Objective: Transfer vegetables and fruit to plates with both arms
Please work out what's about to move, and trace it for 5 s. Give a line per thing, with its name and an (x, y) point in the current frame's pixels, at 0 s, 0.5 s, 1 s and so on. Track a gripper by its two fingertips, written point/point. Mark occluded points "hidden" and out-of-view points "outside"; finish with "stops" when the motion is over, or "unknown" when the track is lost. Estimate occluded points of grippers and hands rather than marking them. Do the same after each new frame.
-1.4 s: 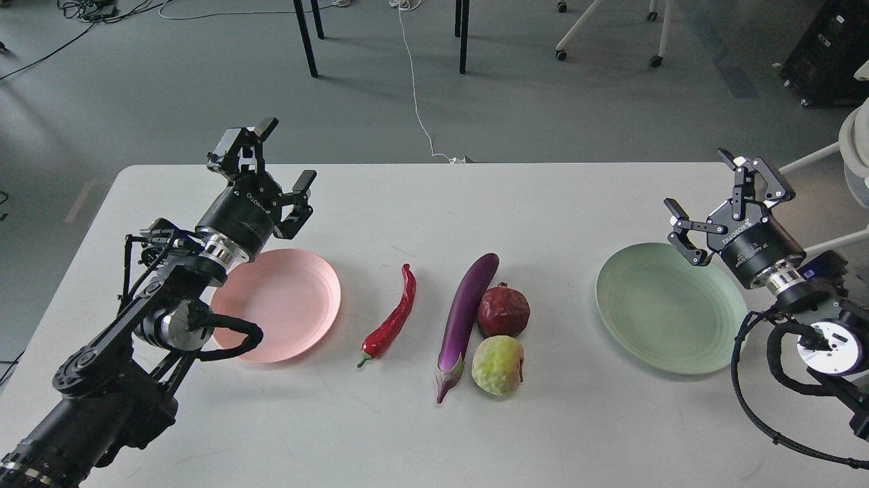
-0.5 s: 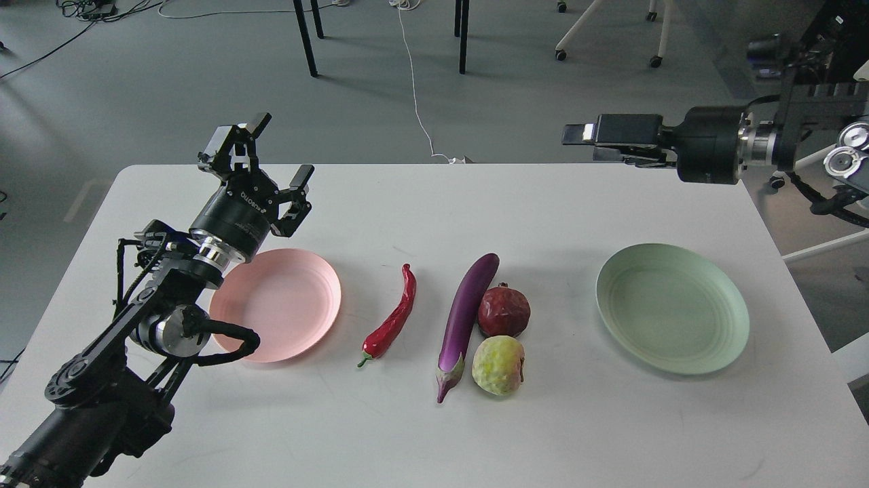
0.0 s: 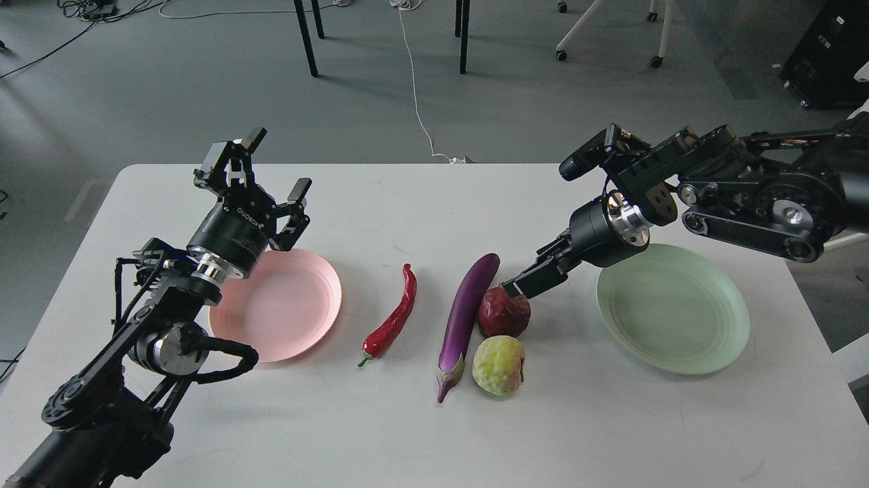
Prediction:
dark red pomegranate: (504, 312) (501, 313) (497, 315) (513, 312) (603, 290) (690, 270) (693, 273) (698, 278) stops
robot's left gripper: (266, 132)/(311, 178) (253, 125)/(299, 171) (252, 124)/(299, 170) (246, 117)/(295, 163) (248, 116)/(297, 162) (250, 120)/(300, 165) (247, 119)/(297, 164) (246, 123)/(295, 169) (242, 126)/(292, 171) (236, 126)/(287, 170) (219, 113)/(272, 159)
robot's right gripper: (509, 290)/(541, 260) (504, 320)/(535, 288) (484, 324)/(515, 296) (494, 317)/(508, 304) (617, 227)/(632, 213) (680, 278)/(701, 260) (677, 284)/(713, 254) (629, 238)/(665, 204) (503, 316)/(530, 274) (479, 345)/(504, 302) (446, 337)/(474, 296)

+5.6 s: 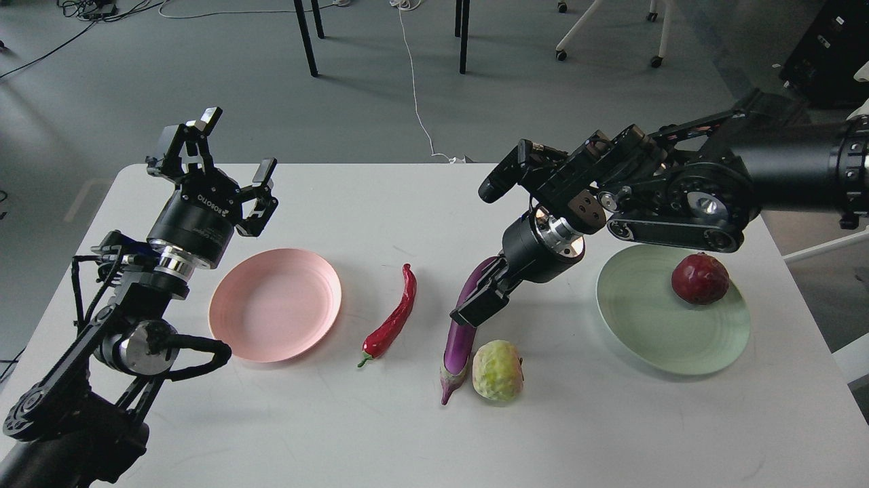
bumpy yellow-green fruit: (497, 370) (497, 370) (497, 370) (497, 370) (498, 364) (539, 327) (619, 287) (665, 298) (634, 269) stops
robot's left gripper: (222, 112)/(275, 158) (223, 112)/(277, 157) (223, 112)/(278, 157) (218, 109)/(273, 155) (217, 109)/(272, 154) (217, 109)/(272, 155) (221, 106)/(276, 152) (222, 107)/(277, 152) (214, 102)/(267, 150) (378, 161)/(366, 190) (435, 298)/(397, 272)
robot's right gripper: (458, 320)/(487, 281) (468, 346)/(494, 305) (495, 361)/(517, 316) (491, 380)/(511, 334) (501, 379)/(510, 358) (518, 351)/(526, 333) (681, 298)/(690, 278) (688, 339)/(713, 295) (616, 196)/(645, 213) (775, 69)/(723, 128) (778, 89)/(725, 143)

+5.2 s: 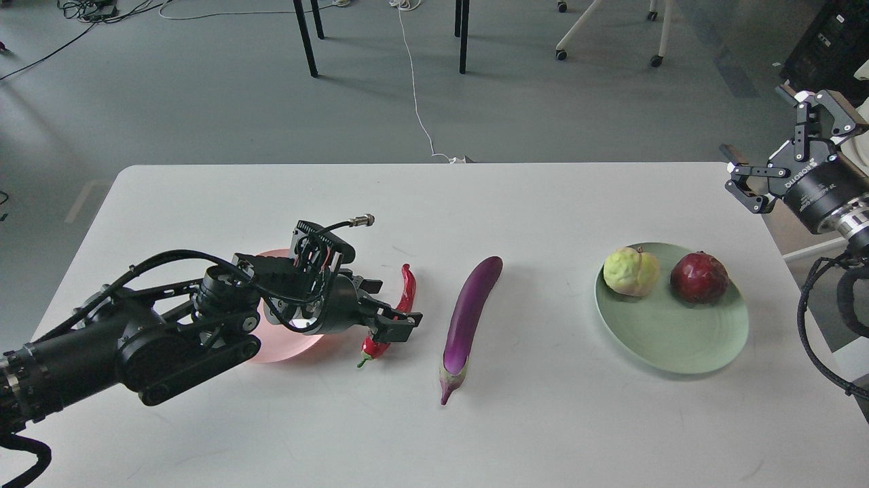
red chili pepper: (392, 320) (392, 320) (397, 282) (323, 275) (256, 300) (261, 310) stops
long purple eggplant: (467, 327) (467, 327) (467, 327) (467, 327) (467, 327) (467, 327) (467, 327) (467, 327) (471, 327) (468, 306) (365, 291)
robot's left gripper: (418, 324)/(380, 296) (410, 334)/(384, 314) (402, 326)/(400, 323) (309, 262)/(306, 261) (271, 301)/(239, 295) (327, 262)/(289, 254) (454, 299)/(415, 277) (494, 307)/(457, 278) (497, 328)/(465, 303) (475, 319)/(473, 318) (361, 248)/(357, 247)
robot's right gripper: (779, 89)/(726, 143) (776, 94)/(724, 148) (776, 95)/(724, 149) (771, 101)/(720, 155) (763, 102)/(713, 156) (763, 100)/(713, 153) outside/(643, 22) outside/(598, 1) outside/(636, 13) outside/(646, 27) (731, 24)/(695, 89)

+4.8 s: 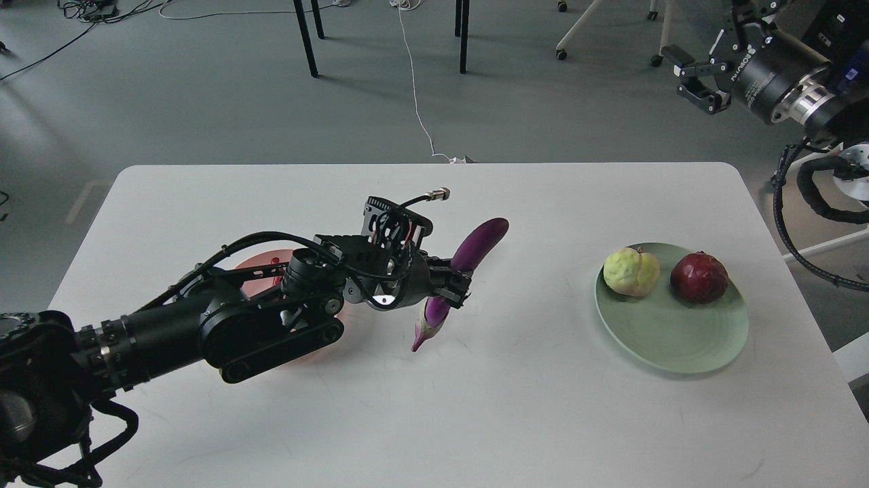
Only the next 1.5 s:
long purple eggplant: (456, 278) (274, 304) (280, 312) (275, 311)
robot's left gripper: (452, 271)/(450, 270) (285, 295)/(280, 294) (299, 308)/(251, 296) (322, 206)/(284, 223)
robot's right gripper: outside/(676, 49) (728, 57)/(692, 117) (730, 68)/(694, 127) (731, 59)/(692, 118)

